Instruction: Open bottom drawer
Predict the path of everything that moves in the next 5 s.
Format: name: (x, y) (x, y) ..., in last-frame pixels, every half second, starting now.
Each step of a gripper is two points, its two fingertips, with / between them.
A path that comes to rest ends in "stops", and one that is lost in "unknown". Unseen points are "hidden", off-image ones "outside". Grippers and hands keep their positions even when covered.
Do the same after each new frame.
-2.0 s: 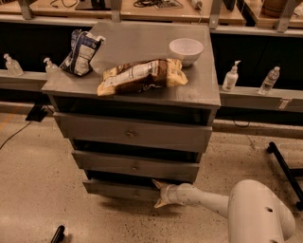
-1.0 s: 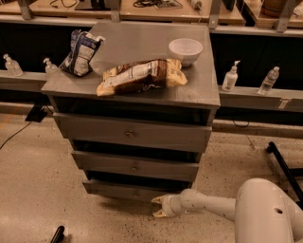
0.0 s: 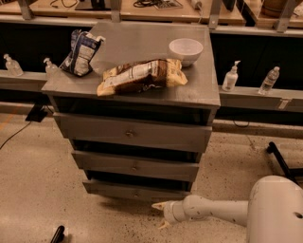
white gripper with tan fingers: (152, 206)/(160, 228) (153, 191)/(161, 227) (154, 185)/(162, 224) (152, 184)/(159, 219) (151, 183)/(155, 214) (151, 186)/(154, 211) (151, 189)/(153, 208) (151, 189)/(153, 208) (151, 189)/(154, 214) (150, 191)/(159, 224) (149, 191)/(160, 227)

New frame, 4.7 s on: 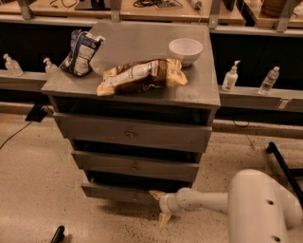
white gripper with tan fingers: (150, 192)/(160, 227) (148, 190)/(159, 227) (146, 188)/(158, 227) (146, 186)/(157, 225) (147, 184)/(156, 220) (149, 184)/(155, 214) (153, 185)/(157, 212) (155, 187)/(158, 214) (153, 191)/(156, 219) stops

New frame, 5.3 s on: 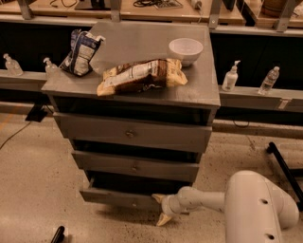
white gripper with tan fingers: (152, 195)/(157, 225) (150, 193)/(159, 227) (147, 188)/(157, 224) (147, 188)/(156, 221) (148, 190)/(156, 222) (148, 194)/(154, 221) (148, 196)/(151, 218) (146, 203)/(151, 224) (146, 210)/(153, 230) (145, 202)/(156, 230) (145, 188)/(159, 229)

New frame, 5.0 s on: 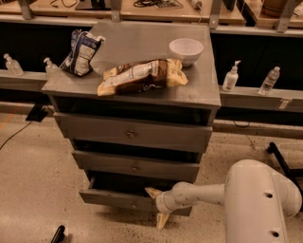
white gripper with tan fingers: (145, 188)/(159, 229) (151, 186)/(160, 226) (154, 191)/(159, 223) (154, 194)/(158, 220) (155, 197)/(157, 217) (155, 197)/(157, 219) (155, 198)/(159, 224) (155, 199)/(162, 230) (155, 190)/(163, 227) (155, 181)/(161, 220) (154, 185)/(159, 213)

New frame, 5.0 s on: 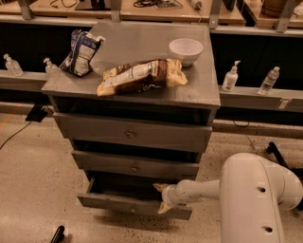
white gripper with tan fingers: (154, 185)/(159, 213) (154, 194)/(157, 216) (156, 199)/(159, 223) (156, 201)/(158, 230) (156, 203)/(158, 233) (155, 203)/(158, 233) (154, 198)/(160, 235) (153, 194)/(163, 236) (153, 188)/(163, 232) (156, 192)/(161, 218) (158, 193)/(160, 210)

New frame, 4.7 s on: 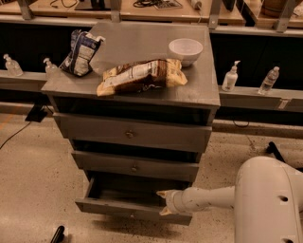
white gripper with tan fingers: (157, 193)/(160, 214) (158, 194)/(160, 208) (160, 195)/(160, 202) (160, 196)/(160, 198) (160, 196)/(160, 198) (160, 192)/(160, 194) (159, 190)/(159, 193) (152, 194)/(152, 196) (149, 198)/(149, 200) (147, 201)/(147, 204) (147, 203)/(148, 205)

